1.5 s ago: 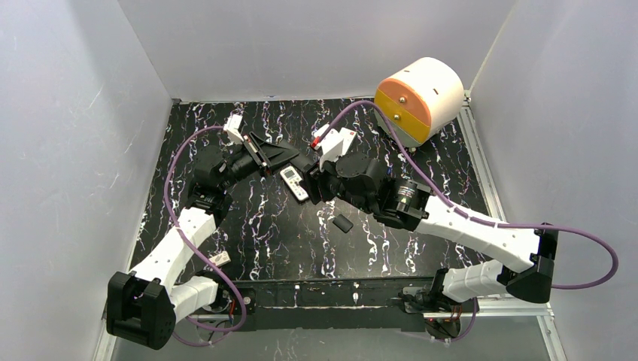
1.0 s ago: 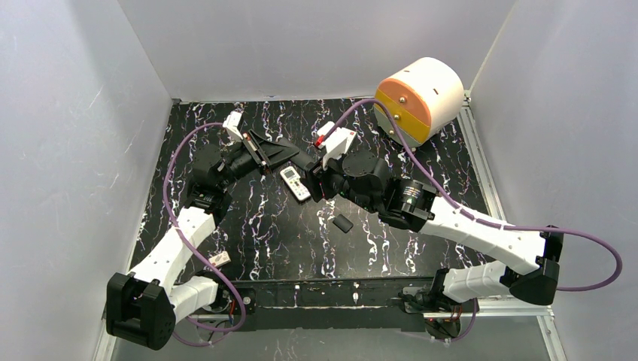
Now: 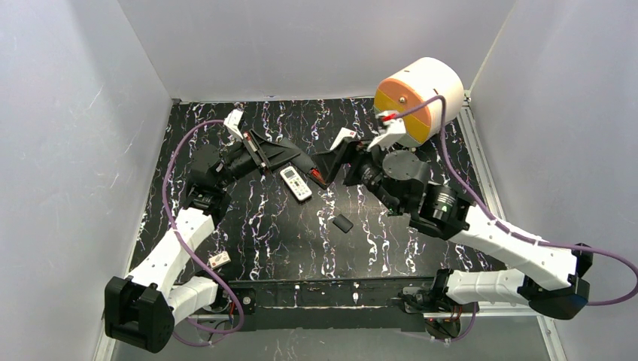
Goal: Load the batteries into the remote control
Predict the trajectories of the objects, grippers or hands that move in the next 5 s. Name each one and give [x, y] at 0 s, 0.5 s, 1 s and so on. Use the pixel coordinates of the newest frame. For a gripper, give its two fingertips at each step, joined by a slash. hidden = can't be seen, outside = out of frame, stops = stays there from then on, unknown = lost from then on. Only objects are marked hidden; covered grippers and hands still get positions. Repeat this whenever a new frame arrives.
robot's right gripper: [315, 154]/[342, 152] [332, 163]/[346, 174] [331, 166]/[336, 173] [329, 167]/[332, 172] [325, 170]/[328, 173] [323, 168]/[329, 174] [312, 168]/[321, 177] [309, 164]/[317, 174] [307, 167]/[312, 173] [308, 168]/[310, 171] [312, 165]/[316, 173]

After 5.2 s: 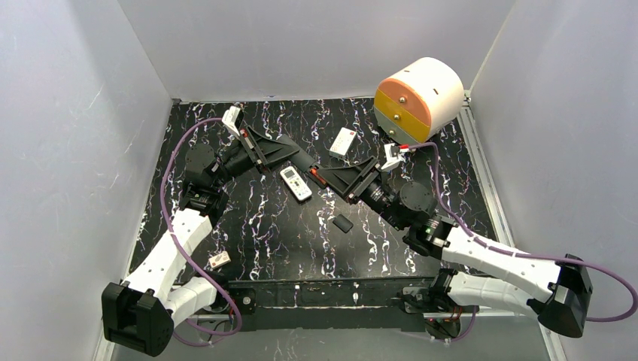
black remote control: [301, 162] [301, 161] [301, 160] [301, 160] [302, 163] [299, 174] [295, 186] [294, 202] stops
red-orange battery: [316, 177] [316, 176] [316, 175] [316, 176] [315, 178] [311, 189] [306, 200] [302, 219] [300, 218] stops
robot's left gripper: [298, 149]/[297, 148] [298, 149]/[298, 148] [297, 148]/[297, 147] [297, 147]/[297, 146] [297, 149]/[297, 148] [296, 148]/[296, 147] [291, 172]/[292, 172] [293, 190]/[294, 190] stops
robot's right gripper: [319, 169]/[321, 174] [320, 169]/[321, 173] [316, 171]/[317, 172] [329, 172]/[331, 175] [325, 177]/[326, 178] [323, 172]/[335, 171] [371, 156]/[393, 166] [400, 200]/[418, 210] [393, 205]/[409, 198] [396, 220]/[407, 209] [393, 222]/[401, 210]

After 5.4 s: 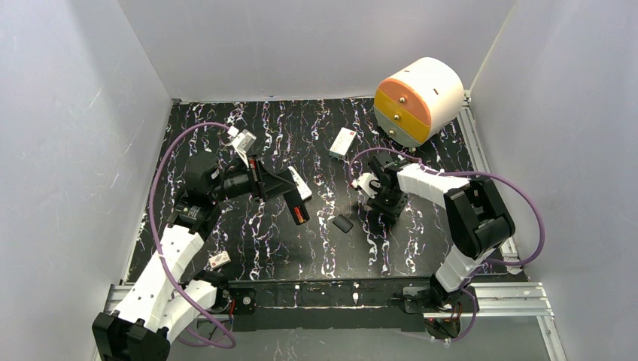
black remote control: [292, 196] [293, 196] [294, 195] [300, 195] [306, 198] [310, 200] stops
red-orange battery: [299, 213] [300, 212] [302, 210] [310, 209] [315, 212] [319, 214] stops
robot's left gripper: [294, 184]/[295, 185] [293, 185]/[294, 186] [292, 182]/[293, 183] [300, 181]/[302, 180] [307, 188]/[308, 187] [311, 188]/[312, 188] stops
robot's right gripper: [392, 221]/[397, 213] [387, 221]/[391, 215] [386, 216]/[388, 214] [358, 186]/[361, 185] [337, 202]/[340, 202] [325, 215]/[327, 214] [324, 219]/[326, 218] stops

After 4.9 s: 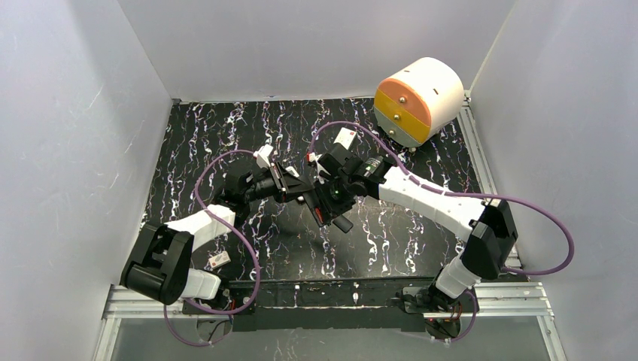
black remote control: [312, 200] [313, 200] [313, 200] [314, 199] [316, 185] [315, 184] [315, 184] [315, 183] [314, 181] stops
red-orange battery: [319, 215] [320, 214] [322, 213] [323, 212] [325, 197] [324, 195] [323, 196] [324, 195] [324, 193] [324, 191] [324, 188]
dark green battery: hidden hidden hidden [326, 210] [328, 195] [327, 193] [326, 194] [327, 193] [327, 191] [327, 189] [327, 186]
robot's left gripper: [313, 189]/[313, 188] [313, 191]/[314, 190] [313, 191]/[314, 189] [314, 188]/[314, 186] [314, 171]/[314, 170] [313, 170]/[313, 169] [313, 170]/[313, 168] [313, 169]/[313, 168] stops
robot's right gripper: [323, 220]/[327, 218] [323, 216]/[328, 214] [319, 216]/[329, 212] [322, 189]/[342, 189] [326, 179]/[340, 186] [326, 184]/[333, 189] [326, 187]/[330, 190] [326, 183]/[336, 191] [323, 182]/[331, 188] [324, 188]/[327, 191] [323, 185]/[333, 194]

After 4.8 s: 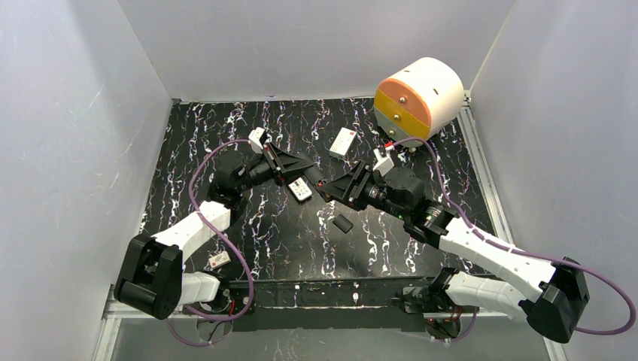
black remote control: [314, 179] [314, 176] [312, 169] [312, 169] [311, 169] [312, 169] [308, 171] [301, 178] [292, 184] [283, 191] [278, 194]
red-orange battery: [324, 189] [324, 186] [323, 179] [323, 178] [322, 178] [322, 180] [319, 185] [312, 190] [303, 197] [294, 204] [289, 208]
dark green battery: [327, 187] [327, 184] [326, 177] [326, 176] [325, 176] [325, 178] [322, 183] [315, 188] [306, 195] [297, 202] [292, 206]
robot's left gripper: [313, 165]/[313, 164] [312, 162]/[312, 160] [311, 156]/[310, 154] [310, 156]/[310, 154] [310, 157]/[310, 155] [309, 156]/[309, 154] [308, 158]/[308, 156] [292, 168]/[292, 167] [274, 182]/[276, 181] stops
robot's right gripper: [321, 185]/[329, 192] [330, 181]/[335, 189] [335, 171]/[333, 178] [332, 172]/[331, 176] [329, 173]/[329, 176] [326, 175]/[327, 178] [326, 179]/[327, 185] [336, 182]/[351, 187] [340, 227]/[362, 214] [342, 235]/[357, 223] [339, 231]/[351, 222]

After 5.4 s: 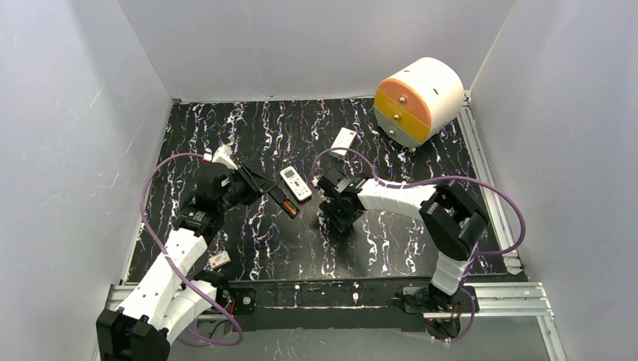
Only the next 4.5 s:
black remote control: [277, 194] [278, 196] [292, 200] [301, 202] [303, 202] [304, 205] [305, 207] [305, 208] [306, 209] [310, 212]
red-orange battery: [288, 208] [289, 211] [302, 215] [310, 217] hidden hidden hidden hidden hidden hidden
dark green battery: [291, 206] [292, 209] [305, 213] [313, 215] hidden hidden hidden hidden hidden hidden
robot's left gripper: [273, 184]/[275, 182] [275, 186]/[276, 185] [296, 192]/[297, 191] [301, 188]/[302, 187] [302, 188]/[303, 187] [303, 191]/[304, 190] [304, 193]/[305, 192] [307, 195]/[308, 194] stops
robot's right gripper: [340, 230]/[350, 222] [339, 228]/[348, 221] [325, 213]/[335, 207] [314, 219]/[324, 214] [314, 224]/[323, 219] [313, 227]/[323, 221] [313, 228]/[323, 222] stops

